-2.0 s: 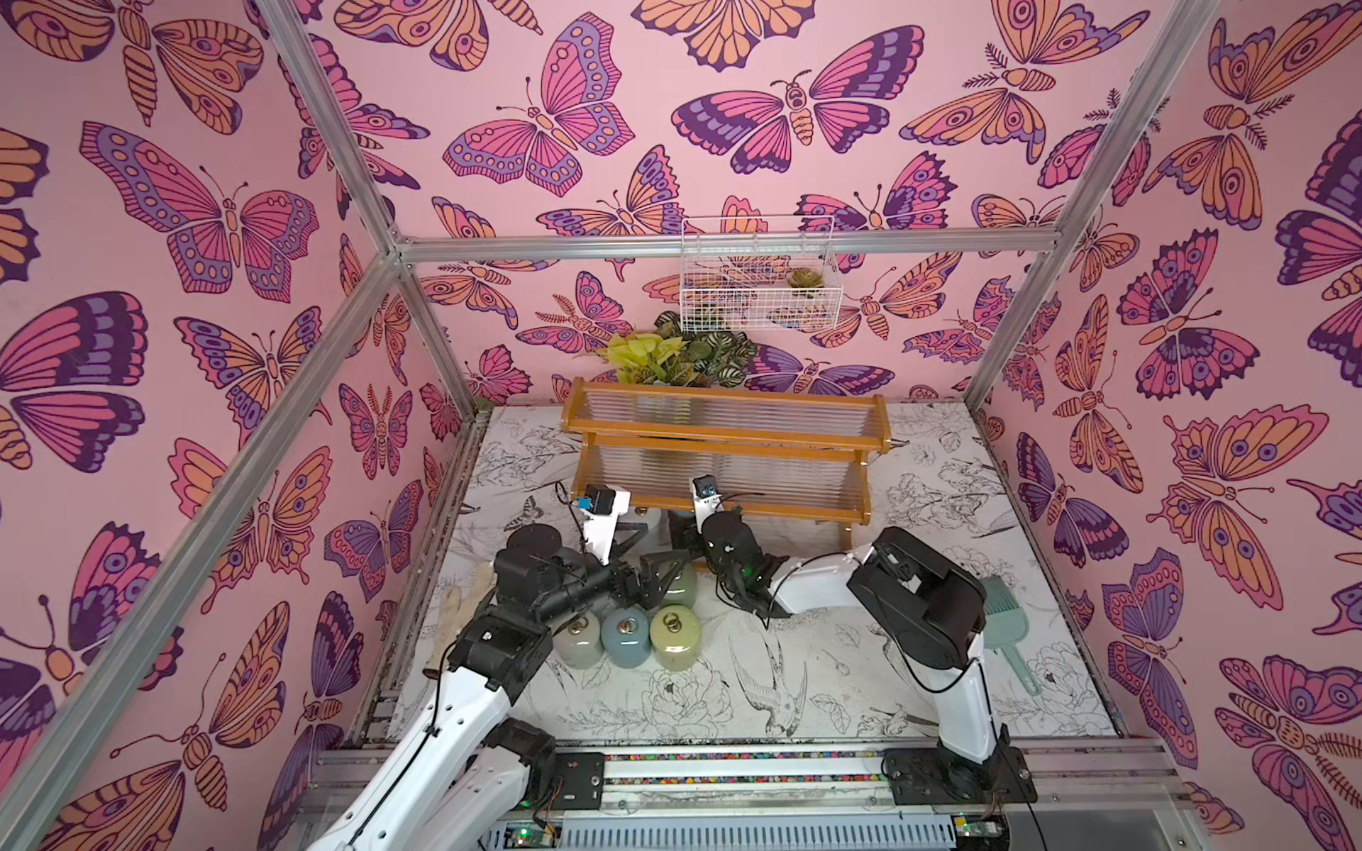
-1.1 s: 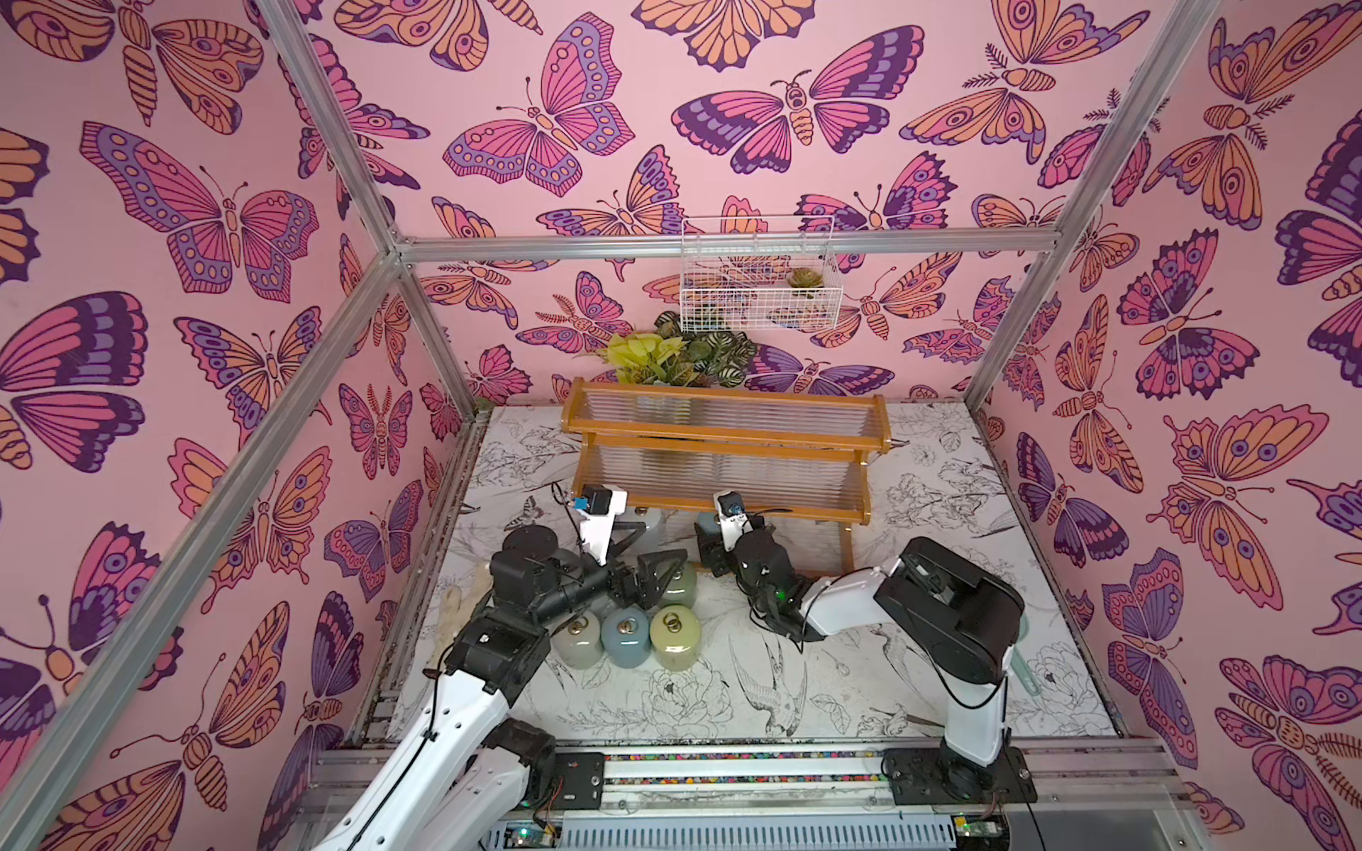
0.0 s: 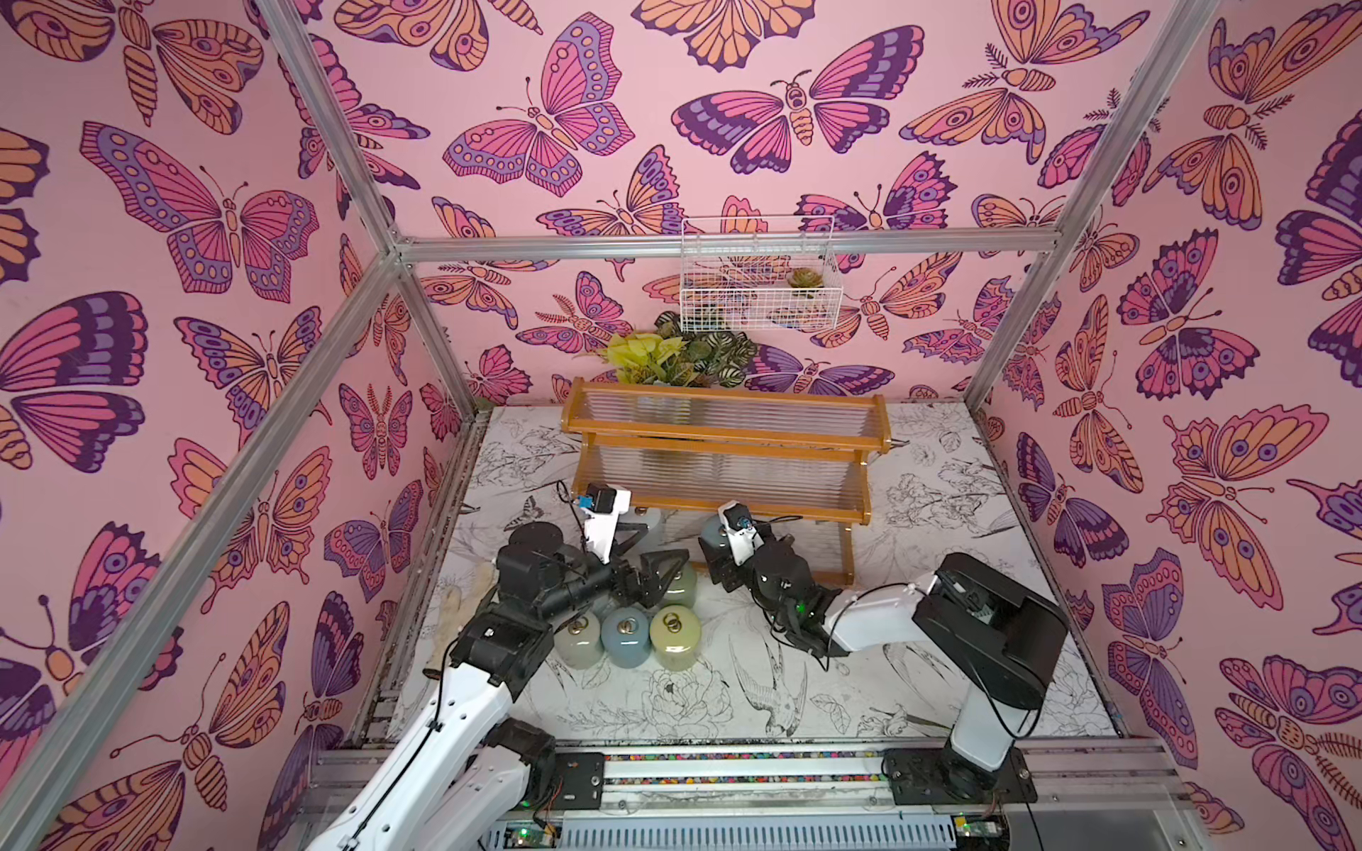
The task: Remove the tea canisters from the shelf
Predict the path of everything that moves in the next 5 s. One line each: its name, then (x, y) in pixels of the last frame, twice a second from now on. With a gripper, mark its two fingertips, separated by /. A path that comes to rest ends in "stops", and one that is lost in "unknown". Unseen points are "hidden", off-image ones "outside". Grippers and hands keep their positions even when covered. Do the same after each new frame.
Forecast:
blue tea canister: (719, 540) (728, 570) (721, 602) stops
robot's left gripper: (647, 528)/(687, 553) (647, 528)/(687, 553) (648, 527)/(687, 552) (649, 524)/(689, 548) (648, 522)/(688, 545) (648, 521)/(688, 544) (648, 521)/(688, 544) (648, 522)/(688, 544) (647, 522)/(687, 544) (639, 524)/(682, 542) (615, 516)/(663, 529)
robot's right gripper: (701, 539)/(737, 519) (708, 574)/(743, 548) (703, 605)/(734, 577) (697, 606)/(736, 571) (727, 545)/(774, 529) (747, 515)/(791, 516) (745, 502)/(786, 506) (759, 491)/(787, 497) (776, 484)/(805, 490) (797, 454)/(833, 463) (707, 497)/(752, 476)

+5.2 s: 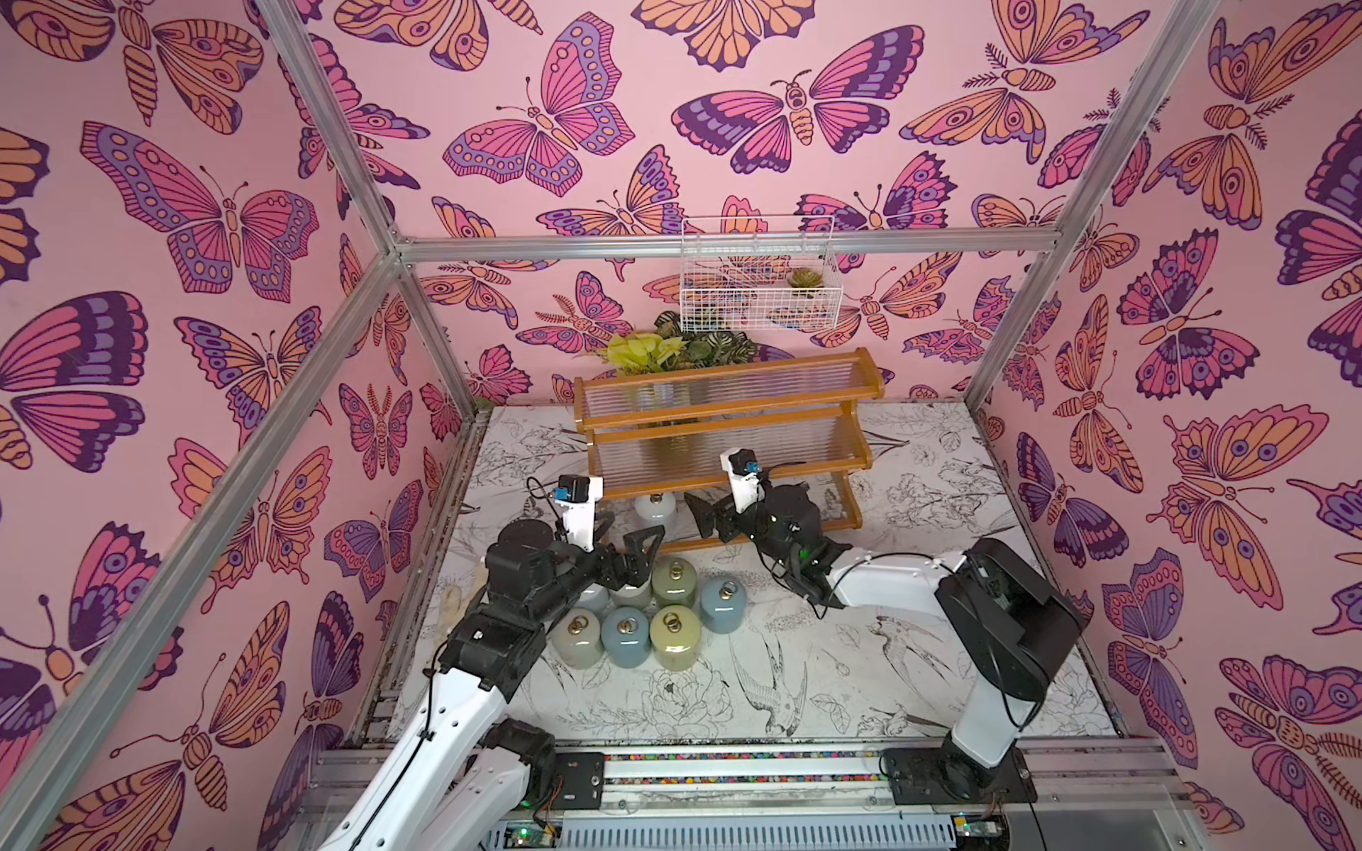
white tea canister: (656, 513) (656, 513) (656, 513) (656, 513) (656, 512) (656, 511) (653, 508) (667, 512) (696, 511) (722, 511) (743, 514)
robot's right gripper: (685, 496)/(728, 470) (651, 512)/(690, 479) (656, 534)/(694, 499) (642, 529)/(679, 496) (641, 518)/(680, 489) (635, 508)/(675, 481) (635, 507)/(674, 481) (646, 506)/(679, 485) (680, 501)/(714, 482) (714, 500)/(749, 483) (726, 503)/(763, 486)

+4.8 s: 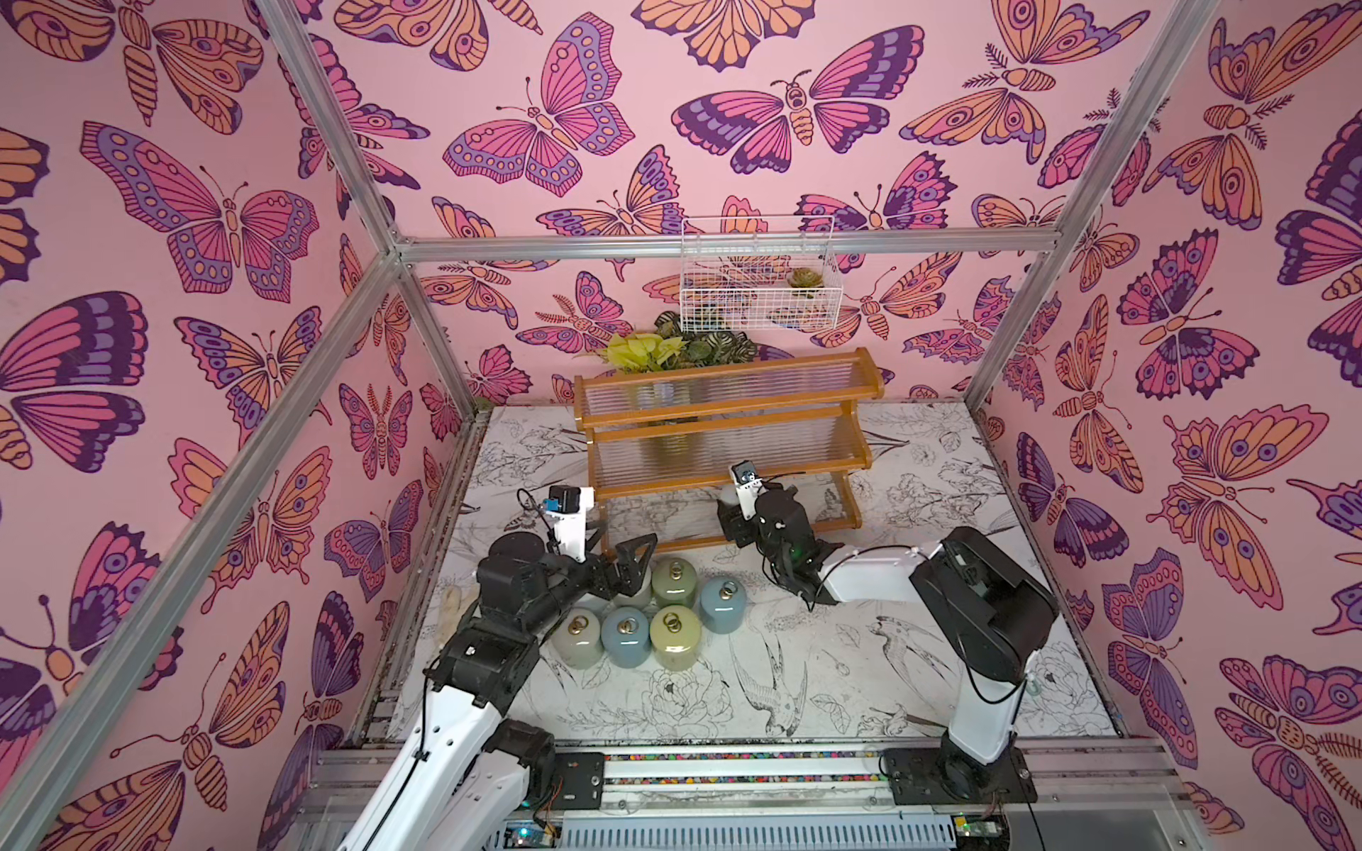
white tea canister: (736, 511) (753, 519) (759, 549) (754, 565) stops
robot's left gripper: (606, 524)/(654, 537) (606, 525)/(655, 537) (606, 525)/(655, 536) (606, 525)/(655, 535) (606, 525)/(655, 535) (598, 522)/(649, 530) (491, 540)/(548, 514) (452, 563)/(496, 521) (442, 555)/(492, 521) (483, 562)/(533, 540) (513, 529)/(565, 521)
robot's right gripper: (719, 500)/(756, 483) (735, 510)/(773, 494) (742, 545)/(778, 527) (732, 562)/(766, 543) (728, 564)/(767, 542) (739, 537)/(787, 515) (871, 506)/(930, 511) (909, 530)/(965, 541) (885, 516)/(938, 521) stops

